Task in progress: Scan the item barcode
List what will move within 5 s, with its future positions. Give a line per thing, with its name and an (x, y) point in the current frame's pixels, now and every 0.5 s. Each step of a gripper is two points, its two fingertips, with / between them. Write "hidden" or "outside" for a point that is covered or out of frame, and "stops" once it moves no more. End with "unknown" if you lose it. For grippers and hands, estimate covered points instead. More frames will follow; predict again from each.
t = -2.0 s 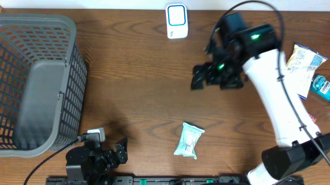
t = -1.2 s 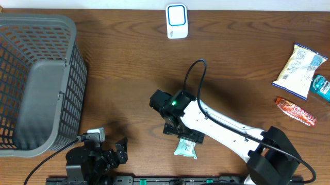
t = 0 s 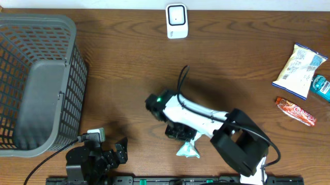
mint green wipes packet: (191, 141) (195, 142) (196, 143) (190, 137) (179, 128) (168, 119) (161, 108) (165, 108) (173, 110) (187, 102) (192, 64)
robot's right gripper: (189, 140)/(189, 140) (183, 125)/(199, 129) (188, 143)/(198, 146) (192, 142)/(200, 146) (198, 142)/(198, 142) (168, 125)/(169, 125) (158, 106)/(158, 106) (162, 104)/(162, 104) (173, 120)/(173, 119) (189, 98)/(190, 98) (186, 61)/(186, 61)

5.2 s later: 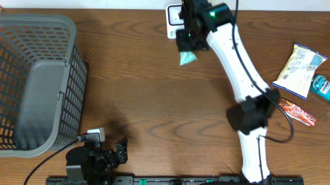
mint green wipes packet: (188, 49) (181, 29) (179, 25) (189, 33) (205, 44) (233, 48) (261, 52) (283, 55) stops
robot's right gripper: (183, 45)/(184, 44) (178, 26)/(179, 26) (177, 21)/(178, 21) (180, 27)/(181, 27) (215, 39)/(216, 39) (283, 45)/(284, 46) (278, 30)/(300, 43) (305, 14)/outside outside outside outside

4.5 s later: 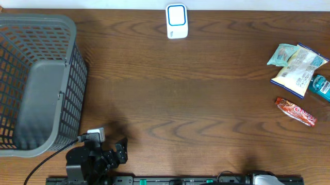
robot's left gripper: (103, 139)/(126, 138) (103, 139)/(126, 138) (103, 139)/(126, 138) (103, 139)/(126, 138) (103, 139)/(126, 138) (103, 139)/(126, 138) (103, 139)/(126, 138) (103, 139)/(126, 138) (94, 111)/(120, 112) (89, 104)/(115, 103) (88, 104)/(116, 105)
robot's right gripper: outside outside (287, 86)/(321, 92) (263, 97)/(292, 100) (254, 98)/(280, 103) (248, 102)/(275, 107) stops

